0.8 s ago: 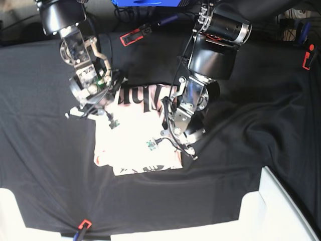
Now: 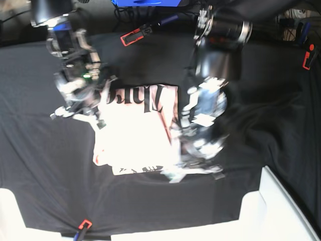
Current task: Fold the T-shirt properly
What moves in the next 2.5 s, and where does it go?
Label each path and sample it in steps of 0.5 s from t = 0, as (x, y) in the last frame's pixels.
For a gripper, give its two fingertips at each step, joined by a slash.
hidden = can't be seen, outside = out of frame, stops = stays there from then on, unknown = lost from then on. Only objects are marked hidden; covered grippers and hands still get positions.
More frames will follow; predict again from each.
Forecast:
robot's left gripper: (186, 158)/(186, 158) (235, 107)/(235, 107) (247, 46)/(247, 46) outside outside outside
robot's right gripper: (90, 105)/(90, 105) (62, 103)/(61, 103) (46, 52)/(45, 52) outside outside outside

